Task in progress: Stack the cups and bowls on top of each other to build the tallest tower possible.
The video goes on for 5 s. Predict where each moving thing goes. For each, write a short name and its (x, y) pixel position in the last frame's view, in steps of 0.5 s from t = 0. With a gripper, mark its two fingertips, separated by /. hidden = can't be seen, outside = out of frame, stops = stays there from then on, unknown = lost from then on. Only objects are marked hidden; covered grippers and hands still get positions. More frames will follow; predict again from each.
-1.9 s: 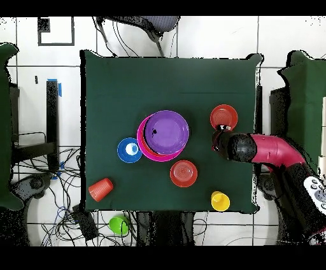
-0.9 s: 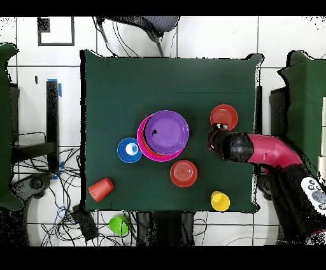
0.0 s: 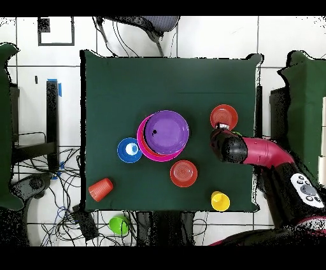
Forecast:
small red bowl: (224, 118) (224, 118) (225, 123) (221, 120) (223, 121) (226, 123) (231, 125) (239, 130) (233, 131) (221, 130) (211, 129)
gripper: (214, 136)/(216, 127) (216, 136)/(218, 127) (219, 141)/(221, 132) (220, 141)/(222, 132) (221, 139)/(222, 135) (225, 137)/(225, 137) (226, 137)/(226, 137) (233, 144)/(233, 144) (227, 145)/(227, 145) (214, 143)/(214, 143) (207, 145)/(207, 145)

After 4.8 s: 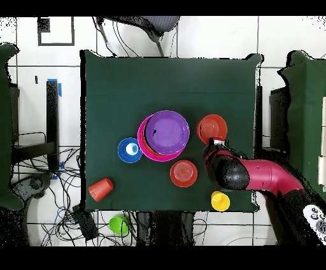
small red bowl: (212, 129) (208, 130) (206, 133) (200, 136) (191, 141) (179, 141) (175, 142) (177, 144) (175, 146) (173, 150) (172, 153)
gripper: (209, 144)/(209, 144) (206, 145)/(206, 145) (205, 147)/(205, 147) (200, 151)/(200, 151) (192, 155)/(192, 155) (181, 157)/(181, 157) (175, 156)/(175, 156) (178, 157)/(178, 157) (176, 159)/(176, 159) (174, 161)/(174, 161) (172, 165)/(172, 165)

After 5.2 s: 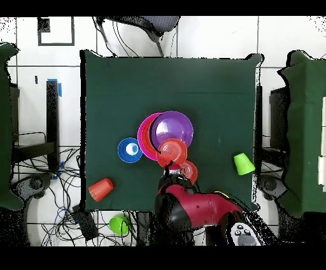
small red bowl: (172, 153) (171, 156) (170, 157) (171, 157) (168, 153) (165, 149) (169, 147) (173, 147) (173, 147) stops
purple bowl: (172, 132) (175, 138) (176, 142) stops
gripper: (172, 166)/(172, 166) (169, 169)/(169, 169) (170, 170)/(170, 170) (171, 170)/(171, 170) (168, 165)/(168, 165) (167, 161)/(167, 161) (168, 160)/(168, 160) (173, 159)/(173, 159) (174, 159)/(174, 159) (174, 158)/(174, 158) (173, 156)/(173, 156)

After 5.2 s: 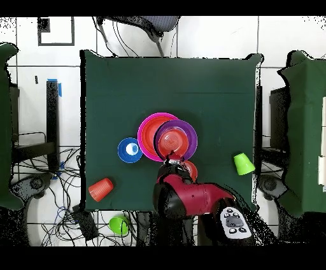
small red bowl: (173, 143) (172, 140) (171, 139) (168, 142) (166, 145) (167, 146) (167, 146) (161, 149) (159, 150) (158, 149) (164, 146)
purple bowl: (176, 141) (176, 141) (176, 141) (174, 143) (172, 145) (173, 146) (173, 146) (166, 149) (164, 149) (163, 149) (166, 148)
gripper: (171, 155)/(171, 155) (169, 151)/(169, 151) (167, 151)/(167, 151) (163, 154)/(163, 154) (163, 156)/(163, 156) (165, 157)/(165, 157) (166, 157)/(166, 157) (167, 161)/(167, 153) (167, 161)/(167, 153) (167, 159)/(168, 151) (173, 154)/(173, 145)

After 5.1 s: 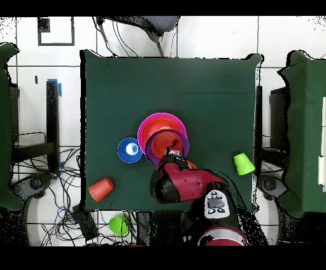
small red bowl: (166, 145) (172, 139) (173, 136) (177, 128) (178, 126) (177, 127) (177, 129) (178, 132) stops
purple bowl: (167, 148) (171, 143) (171, 140) (174, 133) stops
gripper: (174, 153)/(174, 145) (176, 149)/(177, 140) (173, 148)/(174, 139) (171, 145)/(172, 136) (172, 140)/(173, 130) (169, 140)/(171, 130) (167, 142)/(168, 132) (166, 146)/(168, 136) (166, 149)/(169, 140) (163, 153)/(165, 142) (173, 149)/(177, 139)

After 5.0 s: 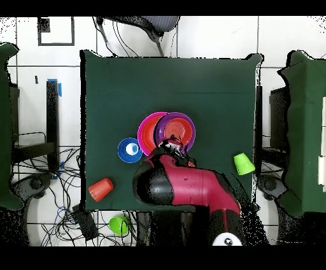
gripper: (170, 150)/(174, 140) (194, 143)/(199, 133) (203, 137)/(208, 128) (201, 135)/(207, 126) (204, 133)/(208, 124) (210, 133)/(214, 124) (210, 134)/(214, 125) (210, 134)/(214, 125) (215, 145)/(219, 136) (214, 152)/(218, 144) (205, 154)/(209, 145)

